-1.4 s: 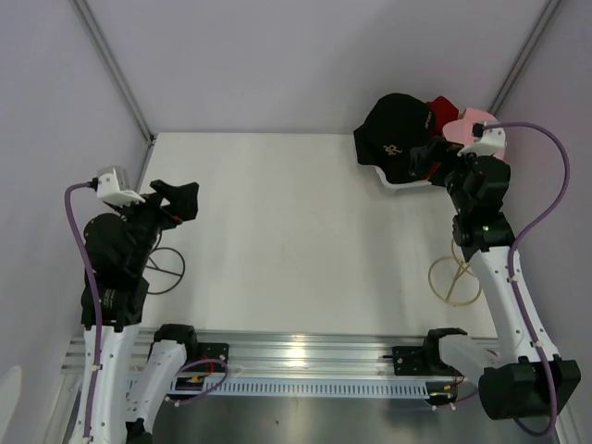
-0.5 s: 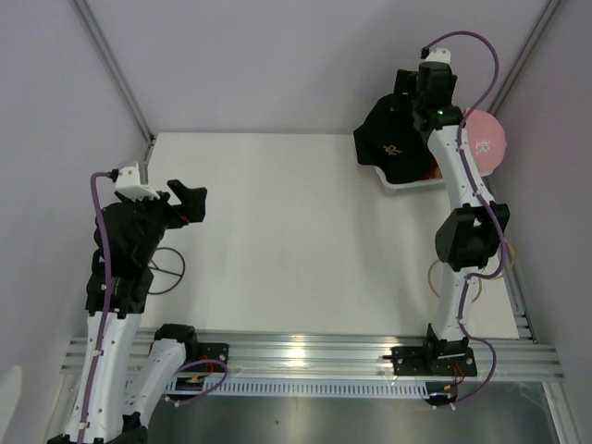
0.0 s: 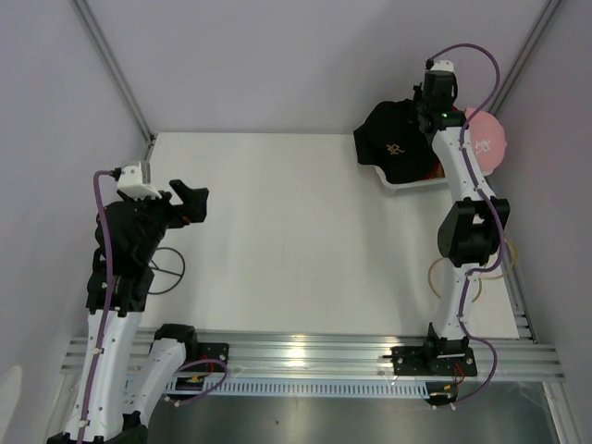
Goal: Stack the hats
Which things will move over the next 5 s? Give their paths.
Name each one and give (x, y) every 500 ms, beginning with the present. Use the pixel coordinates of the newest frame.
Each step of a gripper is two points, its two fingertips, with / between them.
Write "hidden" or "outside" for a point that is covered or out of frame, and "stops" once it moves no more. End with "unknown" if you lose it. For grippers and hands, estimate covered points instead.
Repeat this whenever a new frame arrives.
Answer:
black wire hat stand: (152, 238) (152, 238) (152, 238) (152, 238) (154, 236) (161, 230) (241, 231) (291, 224) (313, 213) stops
robot's left gripper: (172, 192)/(206, 188) (187, 193)/(219, 193) (162, 200)/(196, 190) (131, 223)/(163, 200) (141, 232)/(162, 210) (163, 217)/(163, 217) (245, 219)/(245, 219) (303, 217)/(303, 217) (323, 207)/(323, 207) (301, 191)/(327, 201) (244, 170)/(278, 181)
robot's right gripper: (417, 113)/(417, 113) (417, 83)/(417, 83) (429, 101)/(431, 101) (413, 107)/(437, 114) (410, 112)/(438, 119) (414, 109)/(443, 116) (418, 116)/(446, 124) (406, 114)/(433, 118) (381, 117)/(408, 109) (375, 122)/(403, 111) (391, 116)/(391, 116)

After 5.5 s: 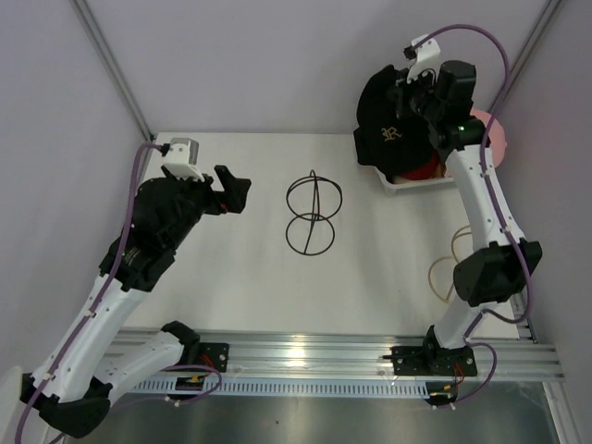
black cap with gold letter: (396, 121) (334, 148) (329, 180) (323, 200) (315, 207) stops
red cap: (419, 140) (419, 140) (419, 140) (419, 140) (419, 140) (418, 141) (417, 142) (416, 140) (376, 105) (345, 152) (331, 186)
robot's left gripper: (213, 177)/(248, 180) (191, 187)/(226, 186) (187, 189)/(222, 189) (200, 192)/(234, 192) (213, 191)/(245, 192) (222, 191)/(253, 192) (211, 189)/(244, 191) (215, 192)/(248, 195) (223, 195)/(254, 199) (207, 197)/(239, 197) (201, 199)/(234, 196)
robot's right gripper: (387, 92)/(387, 92) (338, 113)/(338, 113) (312, 159)/(312, 159) (315, 172)/(316, 171) (319, 171)/(342, 159) (423, 105)/(457, 114) (415, 109)/(441, 117) (428, 112)/(428, 112) (391, 73)/(391, 73) (355, 130)/(355, 130) (324, 174)/(324, 174)

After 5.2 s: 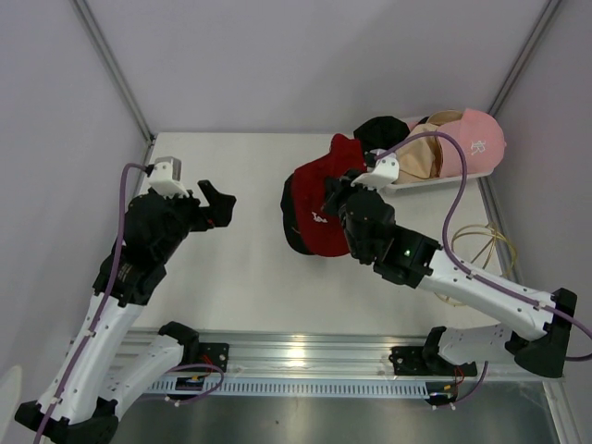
red cap: (326, 197) (312, 203) (310, 210) (312, 212) (313, 213) (313, 213) (313, 213) (313, 213) (317, 207) (306, 209) (292, 211)
robot's left gripper: (200, 200)/(232, 197) (200, 200)/(233, 197) (201, 200)/(233, 197) (209, 200)/(241, 198) (238, 211)/(265, 212) (270, 213)/(298, 215) (277, 204)/(305, 204) (276, 204)/(305, 204) (270, 204)/(300, 203) (254, 216)/(285, 213) (246, 236)/(275, 227)
robot's right gripper: (328, 178)/(328, 178) (318, 184)/(318, 184) (315, 201)/(319, 202) (299, 165)/(335, 172) (350, 144)/(377, 141) (336, 168)/(353, 161) (333, 164)/(346, 155) (319, 172)/(330, 162) (322, 165)/(322, 165) (322, 176)/(322, 176) (326, 200)/(327, 200)

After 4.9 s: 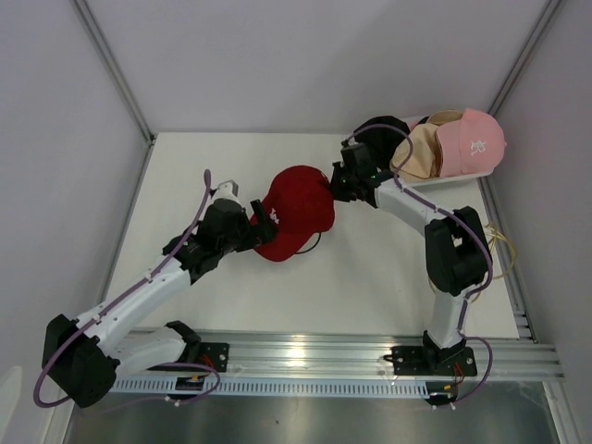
red cap: (293, 212) (287, 204) (290, 203) (288, 203) (285, 202) (291, 201) (297, 203) (295, 204) (297, 204) stops
robot's left gripper: (247, 237)/(276, 228) (233, 222)/(261, 213) (230, 214)/(259, 205) (213, 215)/(243, 206) (211, 211)/(242, 203) (212, 211)/(242, 204) (212, 212)/(242, 204) (211, 212)/(242, 205) (211, 212)/(242, 205) (211, 212)/(242, 205) (198, 196)/(232, 193)
robot's right gripper: (326, 196)/(327, 196) (322, 205)/(349, 211) (340, 172)/(369, 180) (337, 168)/(366, 172) (313, 191)/(333, 191) (330, 201)/(330, 201) (338, 208)/(338, 208) (335, 212)/(335, 212) (334, 206)/(345, 209) (339, 188)/(364, 194) (442, 116)/(471, 136)

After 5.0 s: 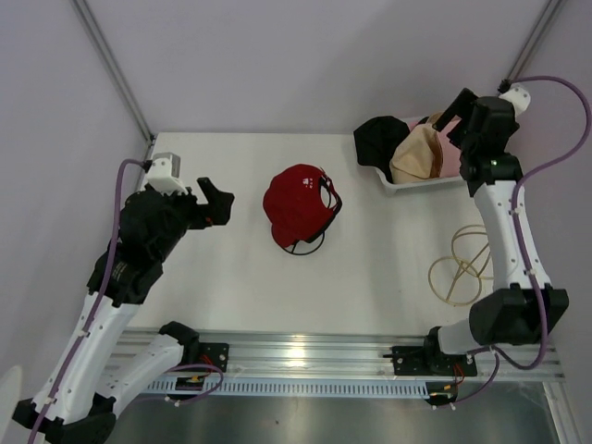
pink cap: (472, 143) (472, 143) (472, 143) (472, 142) (420, 130) (363, 117) (333, 102) (326, 106) (329, 102) (339, 114) (312, 158)
robot's left gripper: (198, 196)/(232, 194) (198, 204)/(232, 204) (195, 205)/(229, 203) (190, 204)/(225, 202) (202, 202)/(234, 202) (229, 151)/(245, 135) (284, 140)/(291, 116) (308, 112)/(312, 90) (326, 106)/(326, 106) (320, 122)/(320, 122) (285, 167)/(285, 167)
robot's right gripper: (443, 116)/(473, 136) (418, 145)/(445, 142) (438, 156)/(453, 151) (457, 148)/(457, 148) (420, 85)/(420, 85) (367, 149)/(367, 149) (360, 130)/(360, 130) (348, 138)/(348, 138) (346, 137)/(346, 137) (374, 133)/(419, 111) (397, 101)/(436, 92)

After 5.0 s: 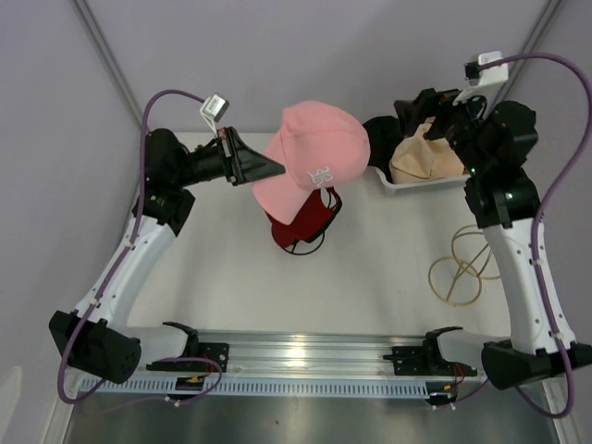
pink cap: (312, 158) (297, 194) (289, 196) (287, 202) (290, 212) (290, 212) (290, 213) (291, 213) (290, 208) (288, 200) (290, 202)
robot's left gripper: (285, 167)/(285, 167) (273, 200)/(273, 200) (262, 196)/(263, 195) (242, 206)/(253, 197) (230, 212)/(251, 198) (232, 203)/(252, 192) (252, 189)/(276, 191) (258, 199)/(281, 201) (272, 194)/(272, 194) (267, 178)/(268, 178) (276, 189)/(280, 193)
robot's right gripper: (396, 101)/(436, 93) (361, 126)/(389, 118) (323, 154)/(349, 144) (308, 166)/(333, 156) (307, 166)/(331, 158) (304, 167)/(323, 162) (308, 167)/(315, 165) (313, 166)/(313, 166) (313, 166)/(313, 166) (322, 169)/(322, 169) (330, 184)/(330, 184)

